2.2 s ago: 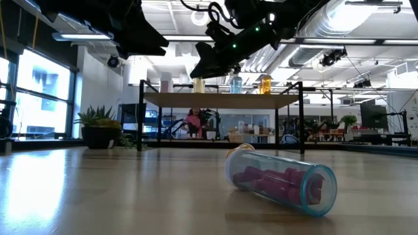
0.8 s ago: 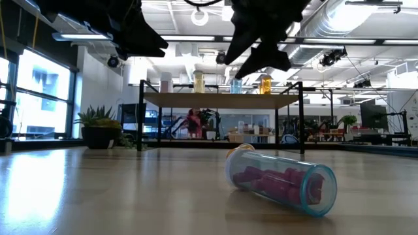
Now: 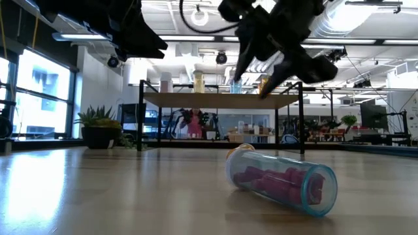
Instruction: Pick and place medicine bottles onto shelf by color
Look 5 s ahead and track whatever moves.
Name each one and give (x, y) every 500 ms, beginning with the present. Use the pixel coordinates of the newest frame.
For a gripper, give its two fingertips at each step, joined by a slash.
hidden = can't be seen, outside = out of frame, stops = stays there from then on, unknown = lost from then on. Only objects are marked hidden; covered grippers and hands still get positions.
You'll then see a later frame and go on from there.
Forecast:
orange medicine bottle: (241, 155) (241, 155) (241, 155) (252, 155) (264, 155) (255, 132) (230, 43) hidden hidden hidden hidden
robot's left gripper: (165, 56)/(167, 48) (164, 56)/(167, 48) (164, 56)/(166, 48) (164, 56)/(166, 48) (164, 56)/(166, 48) (163, 58)/(166, 50) (173, 37)/(172, 23) (204, 8)/outside outside outside outside
robot's right gripper: (237, 81)/(258, 97) (231, 120)/(255, 134) (233, 149)/(257, 160) (256, 160)/(281, 168) (268, 164)/(284, 168) (253, 147)/(261, 150) (232, 56)/(235, 61) outside outside outside outside

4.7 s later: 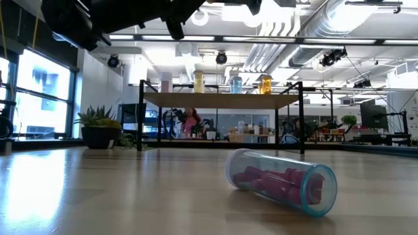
orange medicine bottle: hidden hidden (210, 1) (211, 46) (211, 49) (211, 49) (211, 49) (211, 50) (215, 47) (242, 47) (266, 50)
robot's left gripper: outside outside outside (216, 48)/(217, 44) (216, 52)/(217, 48) (216, 52)/(217, 49) (216, 51)/(217, 48) (216, 52)/(217, 48) (216, 50)/(218, 41) stops
robot's right gripper: outside outside (212, 4)/(216, 15) (227, 17)/(231, 25) (208, 27)/(213, 34) (205, 36)/(210, 44) (204, 36)/(207, 41) (205, 38)/(208, 42) (208, 34)/(211, 39) (236, 11)/(238, 15) (261, 45)/(264, 47)

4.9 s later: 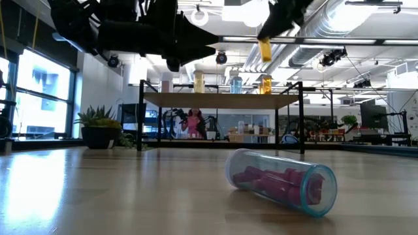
orange medicine bottle: (265, 47) (274, 63) (270, 74) (271, 80) stops
robot's left gripper: (216, 50)/(219, 40) (216, 50)/(219, 40) (216, 50)/(219, 40) (216, 50)/(219, 40) (216, 50)/(219, 40) (216, 50)/(219, 40) (216, 50)/(219, 40) (216, 50)/(219, 40) (216, 50)/(219, 40) (203, 53)/(205, 41) (176, 77)/(174, 65)
robot's right gripper: (257, 36)/(260, 38) (269, 52)/(272, 54) (264, 63)/(267, 65) (265, 72)/(268, 74) (266, 73)/(271, 75) (265, 73)/(271, 75) (266, 74)/(271, 76) (265, 73)/(272, 76) (267, 57)/(274, 62) (267, 21)/(270, 33) outside/(262, 14)

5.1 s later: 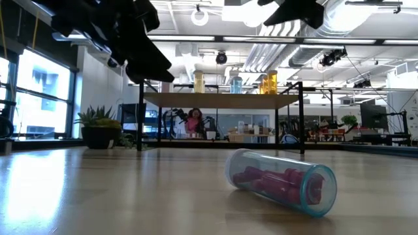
blue medicine bottle with pink pills: (281, 181) (281, 181) (281, 181) (281, 181) (281, 181) (288, 181) (297, 181) (288, 158) (255, 96) (219, 31) hidden
robot's left gripper: (174, 79)/(171, 67) (167, 86)/(164, 75) (143, 110)/(141, 100) (124, 123)/(122, 116) (126, 122)/(125, 115) (126, 122)/(124, 116) (125, 123)/(124, 116) (113, 128)/(108, 122) (107, 99)/(94, 90) (79, 81)/(56, 63) (74, 72)/(50, 52)
robot's right gripper: (260, 4)/(264, 22) (255, 22)/(264, 44) (239, 51)/(253, 82) (227, 68)/(247, 101) (228, 127)/(252, 151) (236, 164)/(263, 184) (255, 177)/(279, 190) (261, 180)/(276, 188) (211, 86)/(225, 97) (197, 21)/(207, 30) outside

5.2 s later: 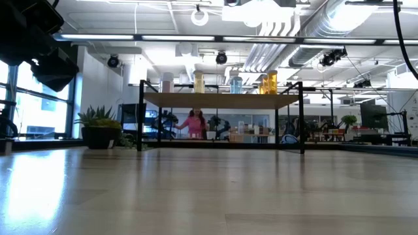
blue medicine bottle with pink pills: hidden hidden (252, 22) (248, 36) (244, 51) (240, 65) (235, 76) (235, 82) (237, 84) stops
robot's left gripper: (72, 71)/(47, 52) (79, 53)/(55, 35) (80, 47)/(55, 28) stops
robot's right gripper: outside outside (243, 16)/(249, 14) (271, 35)/(278, 34) (250, 52)/(256, 53) (234, 53)/(239, 53) (226, 65)/(230, 63) (229, 72)/(233, 69) (230, 75)/(235, 72) (231, 75)/(237, 72) (231, 76)/(238, 73)

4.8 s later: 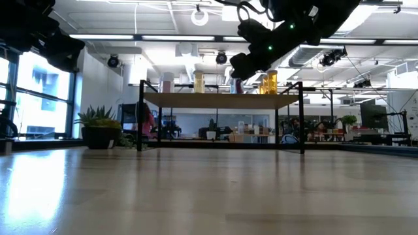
robot's left gripper: (82, 45)/(57, 27) (82, 44)/(57, 26) (88, 48)/(67, 30) (99, 54)/(85, 41) (102, 70)/(89, 58) (102, 62)/(87, 53) (102, 65)/(87, 56) (110, 42)/(100, 28) (121, 21)/(121, 11) (141, 28)/(149, 23) (158, 55)/(168, 51)
robot's right gripper: (232, 76)/(238, 72) (232, 76)/(239, 72) (234, 47)/(242, 45) (254, 15)/(258, 22) (271, 49)/(273, 55) (294, 56)/(294, 62) (312, 64)/(309, 72) (319, 65)/(314, 73) (319, 66)/(314, 73) (320, 70)/(315, 77) (318, 73)/(314, 79)

